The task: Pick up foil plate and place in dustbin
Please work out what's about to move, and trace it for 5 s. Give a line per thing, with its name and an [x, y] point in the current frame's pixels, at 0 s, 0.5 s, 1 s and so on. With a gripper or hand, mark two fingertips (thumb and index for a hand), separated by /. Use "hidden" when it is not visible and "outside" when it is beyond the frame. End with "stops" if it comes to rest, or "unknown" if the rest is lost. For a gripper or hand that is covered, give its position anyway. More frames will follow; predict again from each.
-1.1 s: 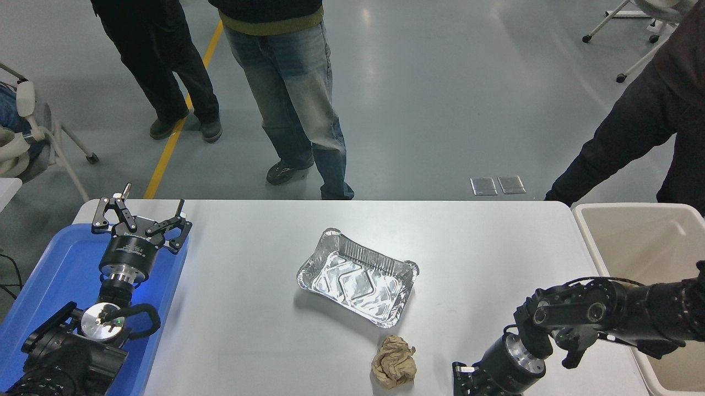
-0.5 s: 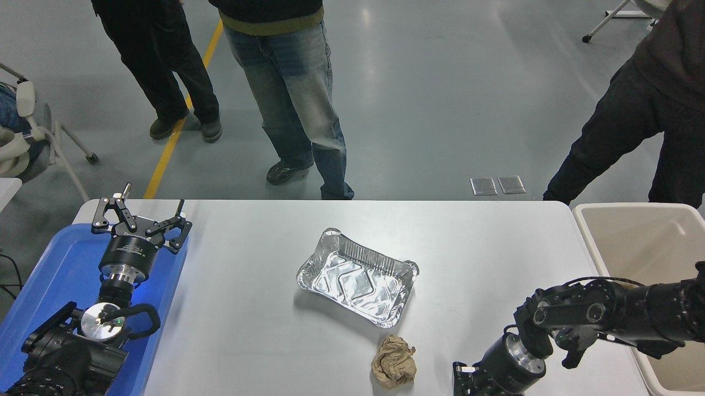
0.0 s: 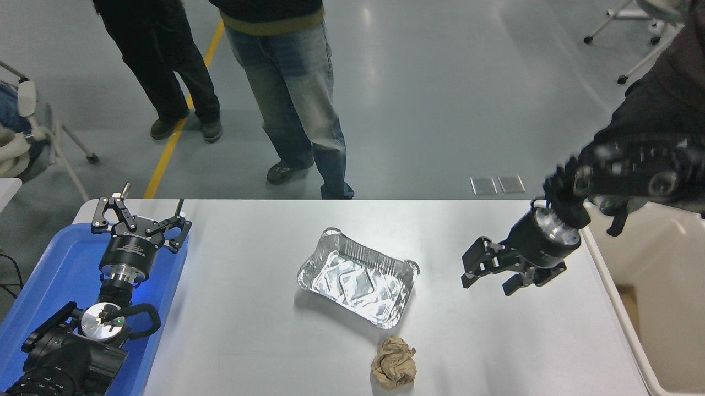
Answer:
aluminium foil tray: [358, 278] [358, 278] [358, 278] [358, 278] [358, 278] [358, 278] [358, 278] [358, 278] [358, 278] [357, 275] [390, 230]
far-left bystander's hand: outside outside outside [15, 67]/[25, 69] [24, 82]/[37, 80] [10, 78]/[23, 76] [4, 78]/[12, 79] [6, 80]/[14, 81] [9, 81]/[19, 82] [13, 92]/[35, 89] [6, 93]/[15, 95]
robot's right gripper: [464, 284]/[510, 293] [492, 186]/[549, 181] [548, 183]/[612, 166] [502, 199]/[562, 189] [393, 247]/[439, 246] [404, 268]/[445, 274] [391, 281]/[429, 293] [390, 289]/[420, 301] [406, 301]/[406, 301] [405, 294]/[405, 294] [445, 240]/[445, 240]

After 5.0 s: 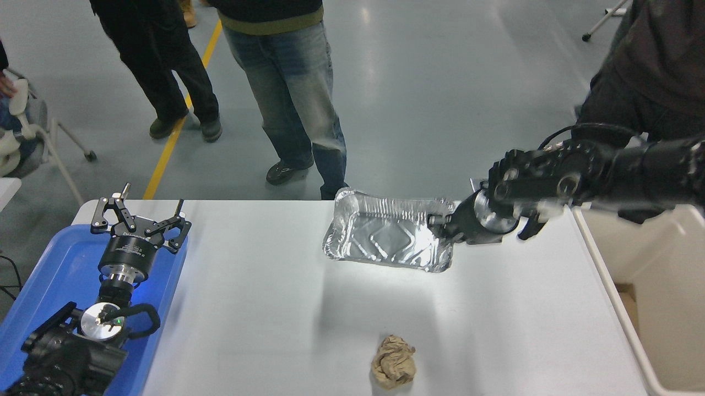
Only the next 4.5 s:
aluminium foil tray: [389, 231] [437, 166] [503, 129] [622, 138] [690, 190] [680, 260] [663, 286] hidden hidden hidden
left hand: outside outside outside outside outside outside outside outside [248, 100]/[240, 120] [285, 93]/[292, 110]
right hand: outside outside outside outside outside outside outside outside [305, 185]/[311, 187] [215, 1]/[205, 4]
robot's right gripper: [443, 242]/[443, 242] [514, 167]/[514, 167] [577, 139]/[577, 139] outside outside outside [688, 319]/outside [690, 281]/outside [635, 229]/[688, 252] [551, 254]/[609, 257]

